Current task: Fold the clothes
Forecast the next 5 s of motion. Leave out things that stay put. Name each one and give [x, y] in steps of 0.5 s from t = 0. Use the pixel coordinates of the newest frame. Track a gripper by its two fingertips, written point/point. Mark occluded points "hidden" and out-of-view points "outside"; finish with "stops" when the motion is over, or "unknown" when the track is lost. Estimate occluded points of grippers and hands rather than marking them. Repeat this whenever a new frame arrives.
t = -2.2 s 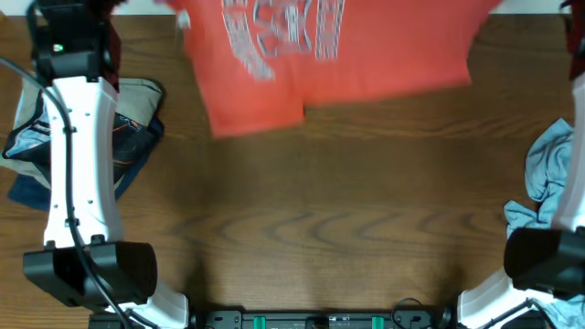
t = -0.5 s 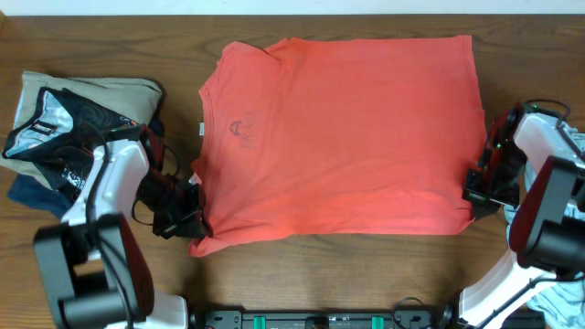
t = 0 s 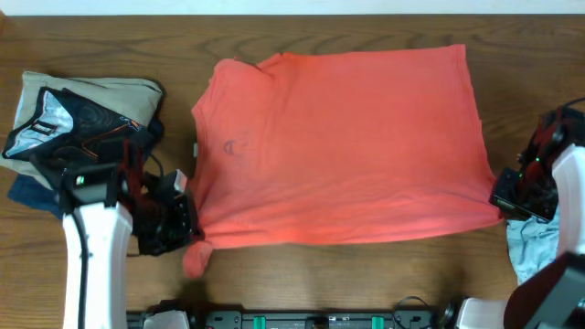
red t-shirt: [340, 152] [336, 135] [336, 129] stops
robot's left gripper: [201, 237]/[202, 236] [194, 185]/[195, 185] [196, 155]/[197, 154] [185, 147]/[208, 133] [223, 168]/[254, 159] [241, 192]/[272, 191] [247, 190]/[272, 192] [253, 194]/[271, 197] [253, 203]/[265, 205] [259, 188]/[275, 192] [265, 190]/[280, 195]
robot's right gripper: [505, 215]/[505, 215] [509, 187]/[509, 187] [495, 154]/[495, 154] [471, 125]/[493, 137] [460, 156]/[474, 164] stops

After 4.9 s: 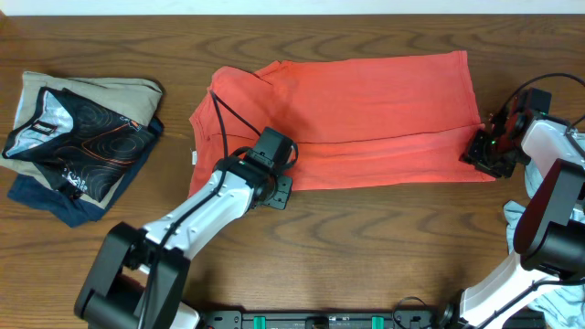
robot's left gripper: [267, 189]/[281, 193] [262, 190]/[277, 195] [268, 194]/[269, 194] [276, 153]/[293, 158] [236, 171]/[255, 173] [207, 174]/[226, 171] [209, 179]/[228, 175] [218, 169]/[219, 168] [203, 169]/[215, 166] [204, 160]/[216, 157] [203, 154]/[215, 152]

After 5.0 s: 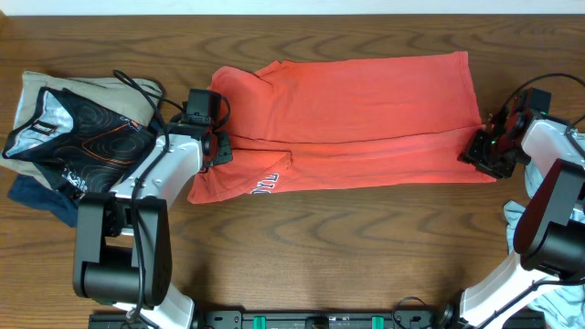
red t-shirt: [336, 126] [336, 126] [336, 126] [338, 126] [339, 127] [339, 127] [339, 127] [339, 127] [339, 127] [339, 128] [339, 145]
robot's left gripper: [203, 154]/[215, 152] [209, 158]/[210, 158] [208, 135]/[209, 135] [194, 164]/[213, 162] [195, 176]/[214, 173] [199, 181]/[217, 177] [200, 183]/[218, 179] [200, 183]/[218, 179] [200, 184]/[218, 180] [200, 185]/[218, 180] [194, 212]/[214, 207]
robot's right gripper: [461, 159]/[477, 168] [461, 159]/[477, 168] [461, 159]/[477, 168] [460, 161]/[478, 171] [485, 127]/[504, 136] [469, 141]/[482, 148] [468, 133]/[474, 136] [473, 124]/[473, 124] [478, 130]/[489, 137] [481, 164]/[492, 170] [484, 200]/[484, 200]

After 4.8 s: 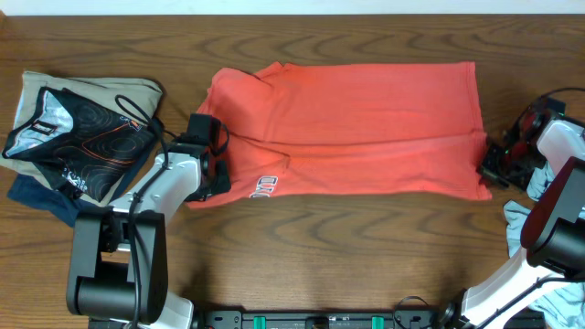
red t-shirt: [339, 131] [340, 166] [340, 174] [340, 175] stops
robot's left gripper: [198, 193]/[217, 188] [188, 237]/[209, 232] [188, 240]/[210, 234] [193, 149]/[223, 141] [226, 90]/[254, 86] [245, 103]/[270, 101] [267, 110]/[272, 110] [264, 112]/[265, 112] [262, 112]/[263, 112] [262, 113]/[263, 113] [255, 110]/[256, 110]
robot's right gripper: [483, 185]/[483, 185] [489, 222]/[489, 222] [490, 224]/[491, 224] [489, 143]/[517, 162] [477, 146]/[504, 162] [475, 148]/[501, 163] [476, 150]/[501, 164] [479, 136]/[504, 147] [457, 102]/[487, 109] [460, 100]/[473, 104] [470, 123]/[470, 123]

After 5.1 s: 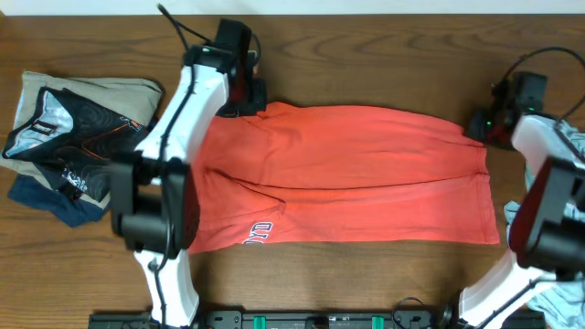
red t-shirt: [336, 177] [335, 190] [336, 200] [336, 203] [336, 204] [336, 205] stops
robot's left gripper: [252, 109]/[253, 109] [235, 148]/[236, 148] [227, 175]/[229, 175] [224, 194]/[226, 194] [230, 204]/[232, 204] [224, 229]/[225, 229] [225, 230]/[227, 230] [237, 186]/[238, 186] [227, 177]/[251, 178] [179, 171]/[208, 164] [184, 178]/[203, 172]
robot's right gripper: [476, 129]/[476, 129] [480, 168]/[480, 168] [491, 184]/[492, 184] [499, 190]/[504, 192] [499, 194]/[507, 197] [497, 194]/[509, 199] [496, 194]/[509, 199] [496, 194]/[508, 199] stops

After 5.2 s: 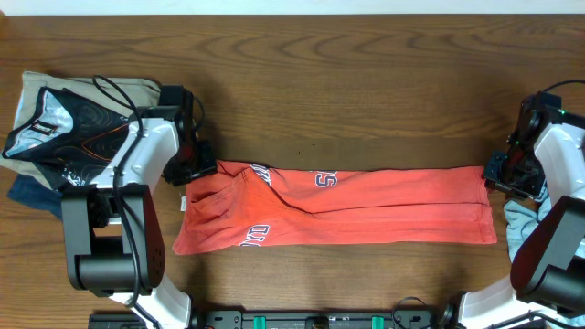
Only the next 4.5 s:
red t-shirt: [333, 207] [332, 208] [330, 211] [327, 214] [327, 214] [327, 214] [326, 215] [331, 210] [329, 208] [312, 212]
robot's left gripper: [192, 179]/[210, 174] [201, 200]/[202, 199] [194, 205]/[195, 204] [182, 225]/[196, 218] [168, 196]/[188, 186] [160, 195]/[187, 181] stops
robot's right gripper: [492, 191]/[506, 196] [492, 191]/[506, 196] [492, 190]/[506, 196] [491, 191]/[505, 197] [482, 183]/[512, 193] [462, 193]/[491, 199] [465, 201]/[465, 201] [500, 168]/[500, 168] [432, 160]/[432, 160] [376, 174]/[376, 174]

